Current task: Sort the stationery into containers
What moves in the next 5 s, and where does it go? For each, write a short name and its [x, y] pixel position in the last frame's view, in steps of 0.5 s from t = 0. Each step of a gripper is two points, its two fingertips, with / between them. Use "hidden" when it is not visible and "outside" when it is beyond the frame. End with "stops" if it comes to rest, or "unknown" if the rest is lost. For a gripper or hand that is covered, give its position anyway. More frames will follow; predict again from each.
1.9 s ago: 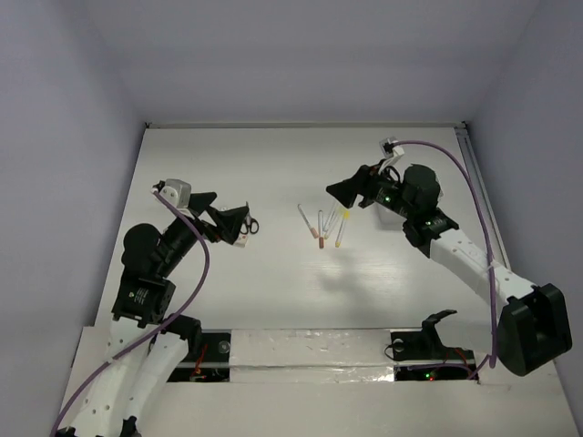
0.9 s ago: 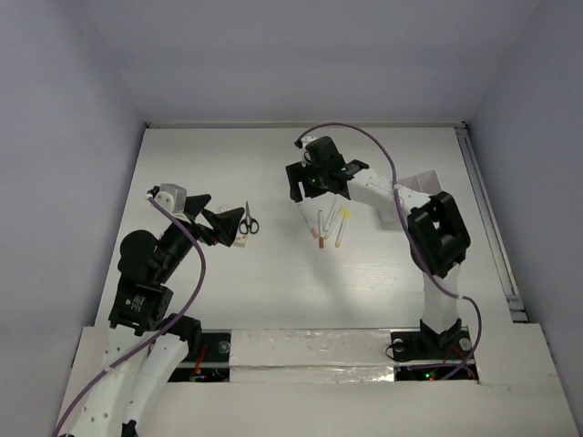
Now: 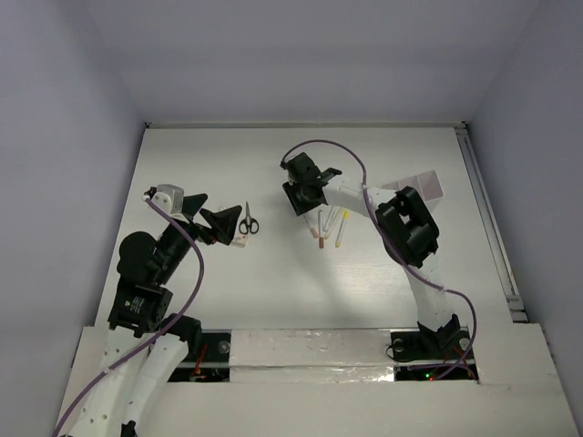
orange-capped marker: [308, 221] [307, 220] [324, 188] [408, 173] hidden hidden hidden hidden hidden hidden hidden
left gripper: [208, 195]/[241, 207] [208, 195]/[241, 207] [205, 195]/[240, 208] [206, 199]/[240, 215] [210, 202]/[244, 220] [211, 202]/[245, 220] [212, 201]/[246, 220] [211, 199]/[244, 217] stops
right gripper: [298, 216]/[310, 210] [300, 212]/[304, 210] [322, 184]/[327, 185] [404, 169]/[408, 170] [424, 155]/[429, 156] [415, 162]/[427, 165] [360, 180]/[375, 184] [323, 223]/[336, 220] [316, 229]/[328, 226] [315, 228]/[323, 225] [315, 216]/[321, 215]

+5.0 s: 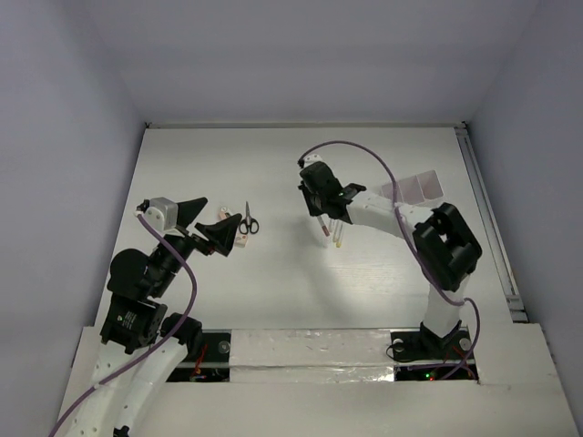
brown-capped marker: [320, 218] [354, 179] hidden hidden hidden [423, 193] [423, 193] [423, 193] [423, 193] [423, 193] hidden
thin white pen: [332, 214] [332, 214] [332, 214] [332, 214] [332, 214] [332, 214] [332, 214] [332, 214] [328, 211] [325, 202] [399, 168]
right gripper: [314, 216]/[321, 215] [350, 180]/[356, 180] [416, 154]/[422, 155] [422, 154]/[429, 157] [419, 168]/[432, 173] [350, 185]/[362, 188] [330, 203]/[342, 205] [327, 208]/[338, 209] [325, 206]/[331, 206] [321, 201]/[327, 201] [394, 164]/[400, 166]

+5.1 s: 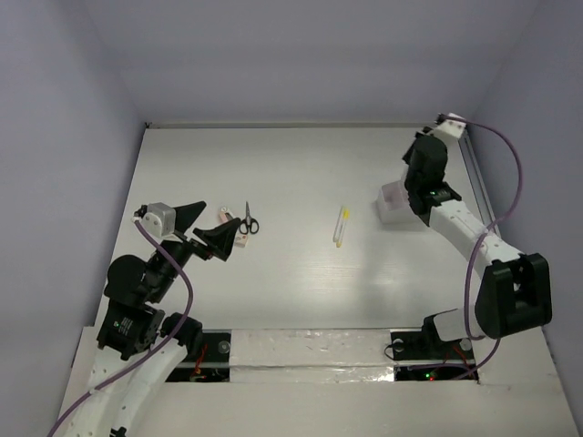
yellow-capped highlighter: [343, 229] [343, 229] [343, 229] [343, 229] [343, 229] [343, 229] [346, 227] [353, 217] [362, 194] hidden [441, 165]
right gripper: [404, 159]/[411, 161] [424, 161]/[429, 163] [423, 151]/[428, 153] [399, 171]/[412, 177] [356, 206]/[368, 210] [344, 224]/[354, 227] [344, 224]/[351, 226] [349, 215]/[356, 216] [364, 193]/[370, 195] [415, 172]/[421, 174] [432, 169]/[438, 171]

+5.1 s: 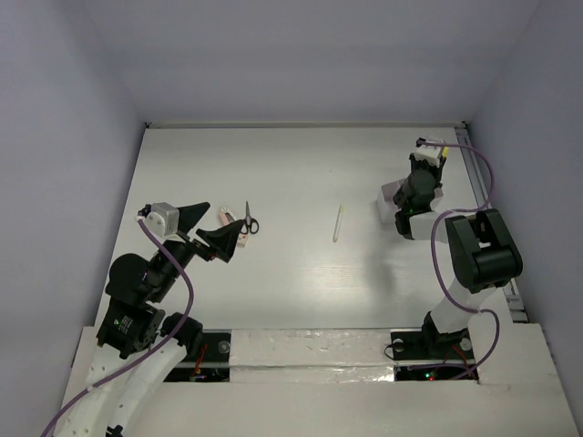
yellow-capped highlighter: [441, 165] hidden [422, 192] [422, 192] [422, 192] [422, 192] [422, 192] [422, 192] hidden hidden hidden
white pen with pale yellow tip: [338, 223] [338, 223] [338, 223] [338, 223] [338, 223] [337, 223] [338, 218] [371, 193] hidden hidden hidden
right gripper: [435, 168]/[442, 170] [412, 167]/[442, 178] [373, 188]/[387, 193] [342, 224]/[355, 226] [329, 221]/[343, 223] [327, 218]/[338, 218] [333, 213]/[339, 213] [367, 188]/[373, 189] [424, 148]/[430, 150] [419, 157]/[428, 160] [405, 169]/[420, 173]

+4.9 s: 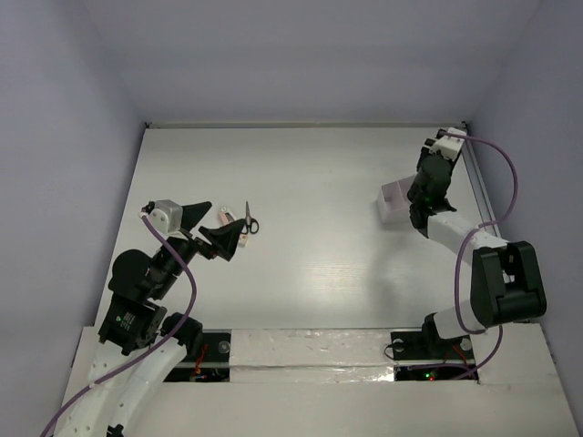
small pink stapler: [228, 217] [228, 217] [228, 217] hidden hidden hidden hidden hidden hidden [409, 201] [408, 203]
left gripper: [212, 202]/[246, 219] [209, 200]/[243, 215] [202, 198]/[237, 208] [201, 198]/[236, 208] [200, 198]/[236, 208] [202, 199]/[237, 210] [204, 201]/[239, 213] [207, 203]/[242, 218] stops
right gripper: [418, 168]/[433, 172] [326, 175]/[340, 178] [250, 212]/[266, 209] [219, 215]/[235, 219] [218, 217]/[231, 221] [264, 206]/[274, 210] [355, 184]/[365, 187] [390, 193]/[400, 195] [393, 197]/[404, 199] [395, 198]/[406, 199] [392, 198]/[409, 198]

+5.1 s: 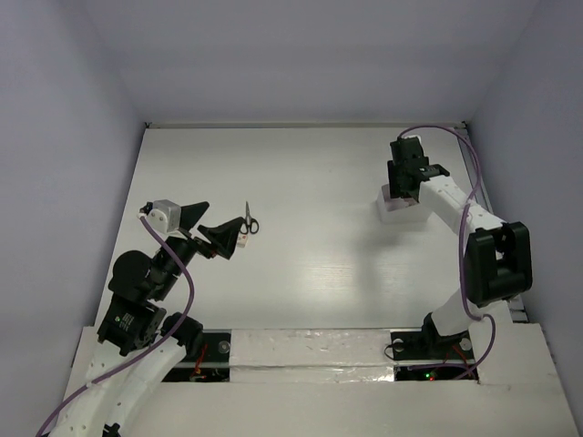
small white box with red mark: [239, 240] [239, 240] [239, 240] [239, 240] hidden hidden hidden hidden hidden hidden [407, 195]
left gripper: [210, 202]/[244, 218] [210, 202]/[244, 218] [204, 202]/[239, 214] stops
right gripper: [392, 198]/[409, 198] [364, 194]/[380, 195] [265, 223]/[275, 230] [230, 233]/[243, 241] [230, 243]/[242, 250] [244, 232]/[253, 239] [386, 179]/[395, 184] [396, 188]/[406, 192] [379, 193]/[391, 196] [327, 202]/[339, 206] [259, 216]/[268, 222]

